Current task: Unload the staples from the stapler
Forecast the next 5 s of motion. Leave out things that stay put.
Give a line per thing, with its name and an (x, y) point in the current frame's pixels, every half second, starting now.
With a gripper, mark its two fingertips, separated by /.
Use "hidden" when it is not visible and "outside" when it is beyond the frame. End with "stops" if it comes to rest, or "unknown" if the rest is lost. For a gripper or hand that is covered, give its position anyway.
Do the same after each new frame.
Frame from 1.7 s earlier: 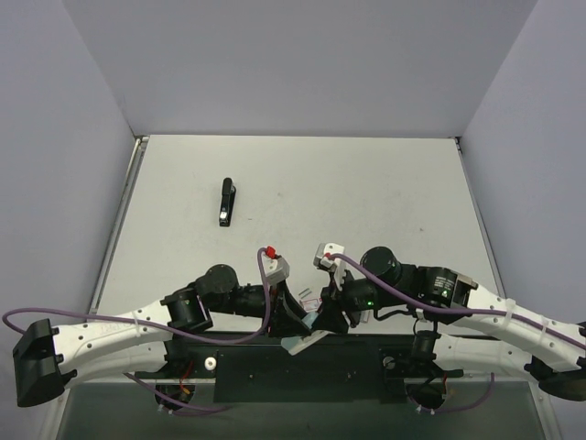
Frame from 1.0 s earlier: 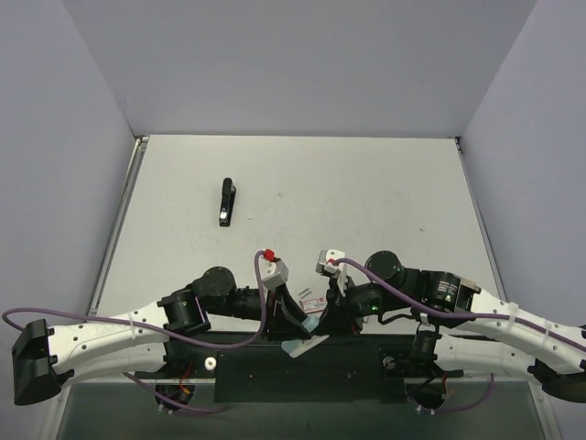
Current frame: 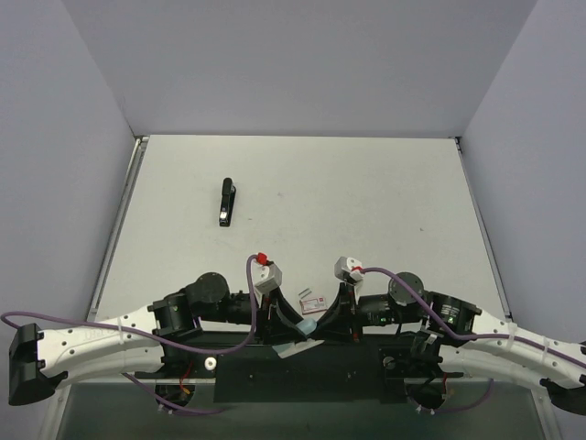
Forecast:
light blue stapler: (298, 338) (300, 326) (302, 315) (301, 299) (296, 283) (287, 272) (279, 261) (276, 260) (274, 260) (273, 258) (274, 255)
robot's left gripper: (307, 323)/(307, 334) (308, 312)/(309, 323) (308, 300)/(311, 311) (304, 277)/(310, 286) (299, 262)/(307, 268) (286, 246)/(294, 250) (278, 243)/(286, 246) (275, 243)/(284, 245) (276, 237)/(286, 239) (277, 234)/(286, 236) (278, 230)/(287, 233)
robot's right gripper: (311, 335)/(311, 330) (318, 351)/(318, 347) (330, 332)/(333, 320) (333, 291)/(335, 288) (308, 268)/(310, 266) (295, 267)/(297, 266) (279, 269)/(281, 268) (272, 272)/(273, 270) (266, 276)/(267, 275) (265, 275)/(267, 274) (273, 271)/(274, 270)

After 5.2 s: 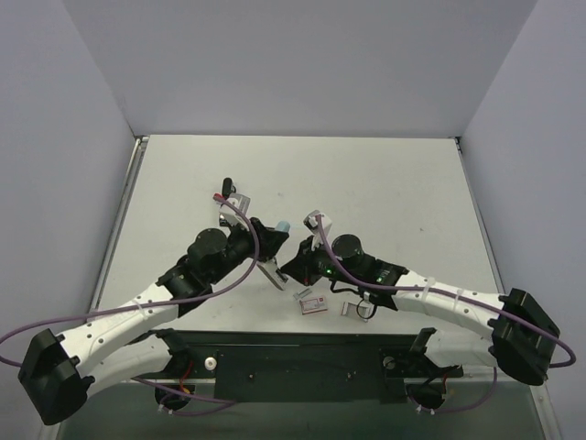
light blue stapler: (274, 253) (275, 258) (276, 263) (280, 269) (287, 280) (291, 287) (293, 289) (287, 254) (269, 223) (254, 198) (251, 193)
robot's left gripper: (278, 230)/(287, 232) (273, 234)/(281, 236) (274, 241)/(281, 243) (282, 255)/(287, 259) (291, 268)/(295, 274) (301, 276)/(306, 284) (299, 277)/(303, 285) (285, 240)/(295, 245) (264, 210)/(275, 212) (251, 188)/(261, 188) (248, 182)/(257, 182)
robot's right gripper: (281, 269)/(282, 268) (306, 264)/(308, 263) (312, 285)/(313, 283) (297, 287)/(299, 285) (293, 283)/(295, 281) (300, 294)/(301, 291) (313, 288)/(315, 286) (327, 284)/(328, 282) (324, 292)/(326, 290) (317, 297)/(319, 296) (318, 301)/(319, 299)

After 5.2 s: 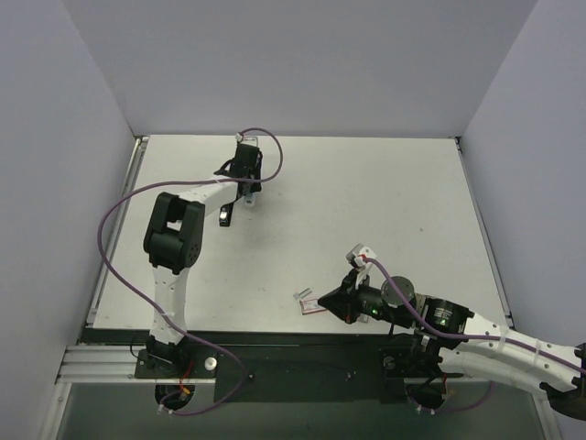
robot's left gripper: (245, 185)/(254, 185) (244, 186)/(256, 187) (234, 186)/(258, 186) (250, 188)/(277, 189) (261, 243)/(286, 249) (266, 257)/(289, 267) (265, 260)/(287, 271) (266, 261)/(288, 272) (267, 261)/(289, 273) (266, 261)/(289, 272) (261, 262)/(283, 273)
robot's right gripper: (318, 301)/(319, 299) (316, 302)/(319, 300) (319, 298)/(327, 290) (340, 293)/(360, 287) (357, 312)/(379, 309) (355, 320)/(377, 319) (349, 323)/(371, 321) (348, 320)/(370, 318) (341, 316)/(362, 313) (326, 303)/(347, 298) (321, 293)/(341, 287)

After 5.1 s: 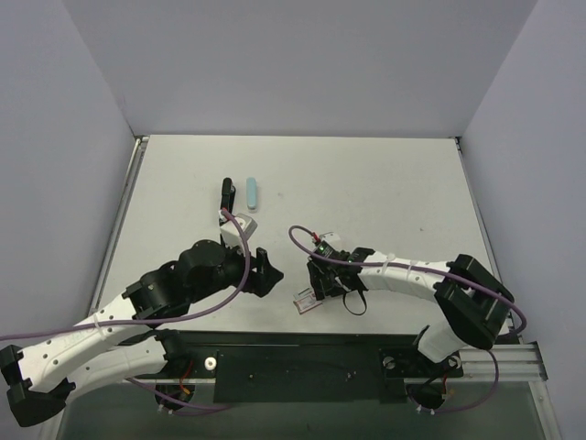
red and white staple box: (308, 302) (305, 303) (303, 305) (294, 308) (275, 311) (270, 312) stops
robot's left gripper: (260, 262)/(282, 274) (259, 262)/(281, 274) (257, 265)/(279, 276) (254, 265)/(276, 277) (243, 268)/(265, 279) (229, 267)/(252, 277) (227, 267)/(250, 277) (226, 269)/(249, 281) (230, 276)/(252, 289) stops
robot's right gripper: (321, 295)/(342, 288) (329, 301)/(355, 293) (321, 296)/(347, 288) (309, 304)/(335, 294) (286, 304)/(311, 294) (294, 300)/(321, 293) (295, 288)/(321, 295) (297, 287)/(317, 299) (300, 287)/(316, 299) (299, 286)/(311, 294) (294, 286)/(303, 291)

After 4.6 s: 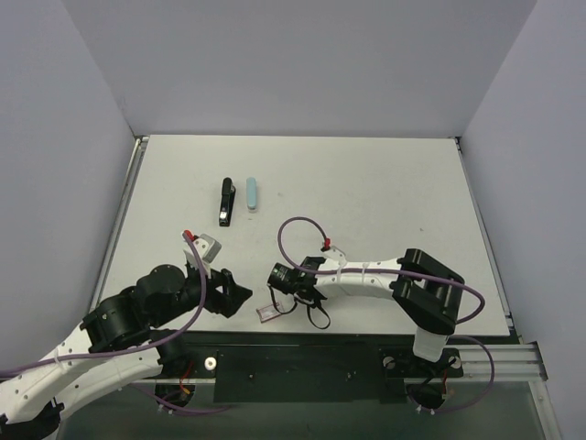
robot's left gripper: (229, 277)/(251, 291) (228, 278)/(250, 291) (228, 278)/(250, 291) (227, 277)/(250, 290) (224, 275)/(247, 288) (221, 274)/(244, 286) stops
robot's right gripper: (299, 286)/(311, 294) (294, 286)/(302, 291) (293, 285)/(300, 287) (294, 285)/(299, 286) (302, 280)/(306, 281) (320, 280)/(325, 281) (332, 278)/(336, 278) (328, 278)/(332, 279) (325, 280)/(329, 280) (324, 281)/(329, 282) (321, 284)/(326, 284)

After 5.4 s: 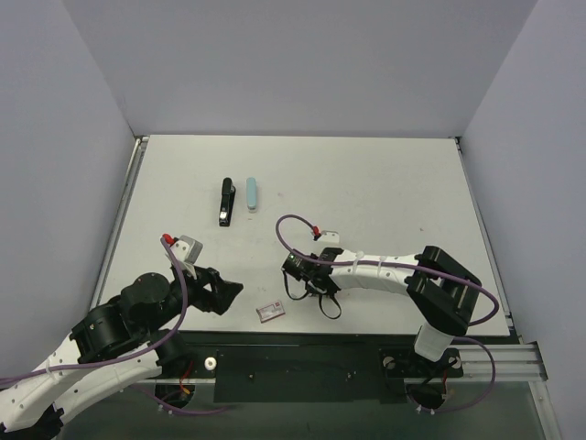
robot's right gripper: (319, 285)/(323, 286) (317, 285)/(321, 286) (316, 286)/(321, 287) (316, 287)/(321, 287) (317, 287)/(321, 287) (315, 286)/(323, 287) (312, 281)/(322, 282) (289, 291)/(303, 287) (285, 300)/(299, 289) stops

